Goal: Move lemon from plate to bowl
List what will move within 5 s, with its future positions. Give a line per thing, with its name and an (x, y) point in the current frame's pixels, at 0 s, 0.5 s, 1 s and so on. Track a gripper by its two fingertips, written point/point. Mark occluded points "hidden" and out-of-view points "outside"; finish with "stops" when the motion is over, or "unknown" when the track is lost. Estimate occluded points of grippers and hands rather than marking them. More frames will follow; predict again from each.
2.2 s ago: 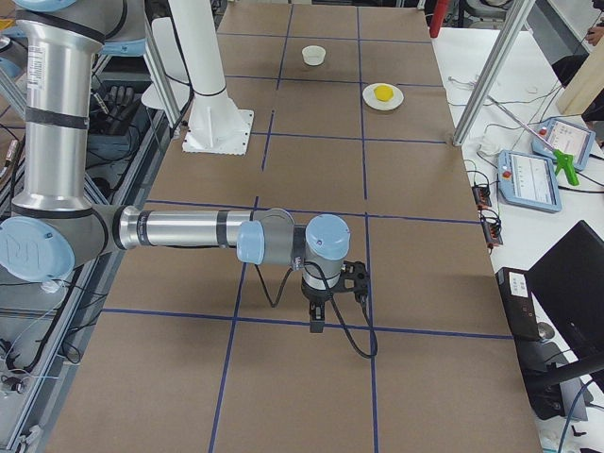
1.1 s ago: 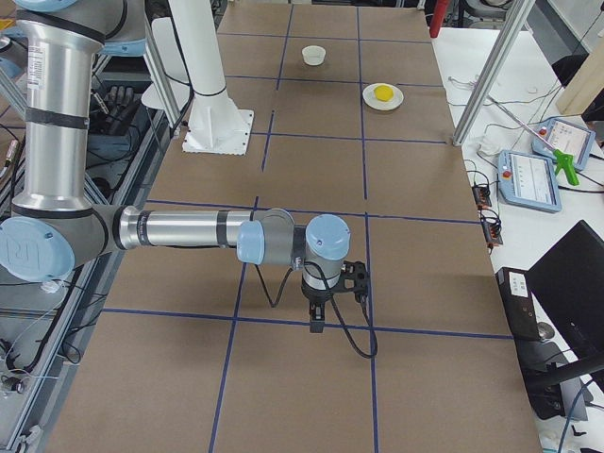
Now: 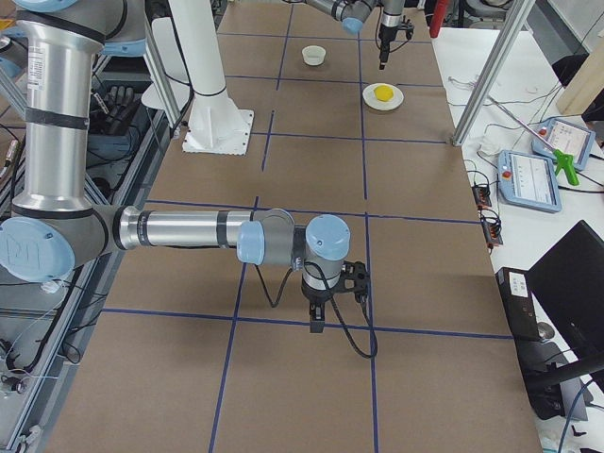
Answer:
yellow lemon: (383, 93) (383, 93) (383, 93) (383, 93) (383, 93) (383, 93) (384, 93) (385, 93) (372, 78) (355, 58) (338, 37)
right gripper: (381, 70)/(383, 62) (383, 79)/(384, 72) (384, 89)/(385, 81) (384, 96)/(385, 88) (381, 101)/(383, 93) (382, 102)/(384, 93) (383, 102)/(384, 93) (383, 101)/(385, 93) (371, 86)/(372, 78) (354, 65)/(355, 58) (337, 45)/(338, 37)

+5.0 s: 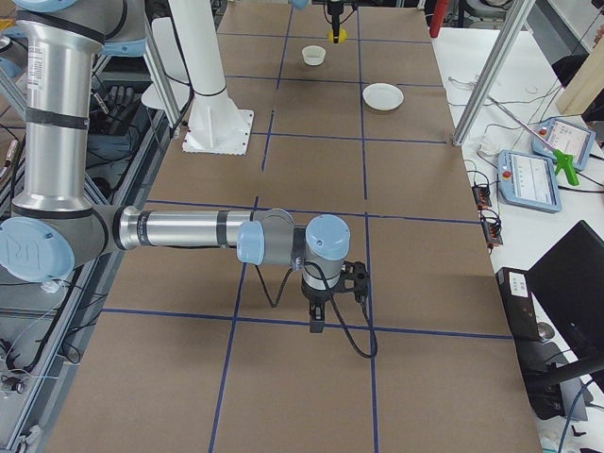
yellow lemon: (337, 36) (325, 40) (317, 44) (316, 48) (315, 53) stops
right gripper: (336, 43)/(337, 36) (324, 47)/(325, 40) (315, 50)/(317, 43) (313, 51)/(315, 44) (312, 52)/(314, 45) (320, 43)/(321, 37) (329, 34)/(330, 27) outside outside outside outside

